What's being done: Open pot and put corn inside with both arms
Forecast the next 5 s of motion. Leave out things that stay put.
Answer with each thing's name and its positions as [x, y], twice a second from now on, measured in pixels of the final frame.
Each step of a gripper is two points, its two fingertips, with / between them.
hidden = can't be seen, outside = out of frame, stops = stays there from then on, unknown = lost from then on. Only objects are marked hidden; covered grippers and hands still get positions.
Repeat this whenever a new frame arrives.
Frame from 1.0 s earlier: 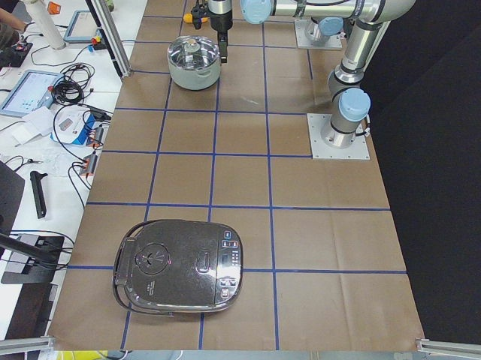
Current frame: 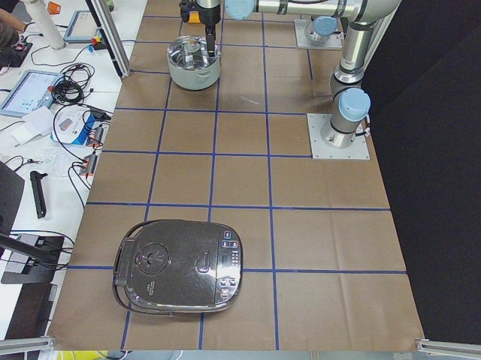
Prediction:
glass pot lid: [193, 52] [193, 52] [193, 52] [193, 52] [191, 58] [187, 74] [182, 90] [183, 108] [189, 130] stops
yellow corn cob: [195, 18] [195, 18] hidden hidden hidden hidden hidden hidden [191, 56] [191, 58] [191, 60]
left gripper: [211, 57]/[211, 49] [197, 49]/[197, 42] [190, 46]/[190, 40] [192, 49]/[192, 43] [190, 57]/[190, 51] [185, 72]/[186, 65] [180, 87]/[181, 80] [180, 106]/[181, 98] [188, 129]/[188, 121] [194, 110]/[194, 102] [200, 89]/[201, 81]

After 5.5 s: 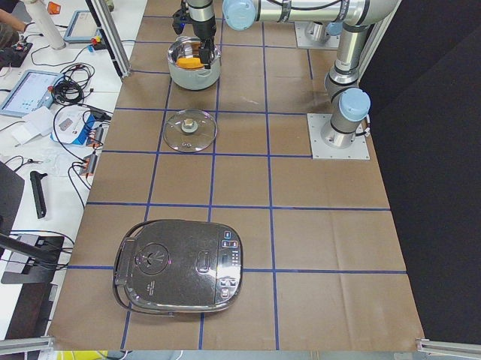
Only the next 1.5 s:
left gripper: [207, 68]/[207, 60] [212, 63]/[212, 55] stops

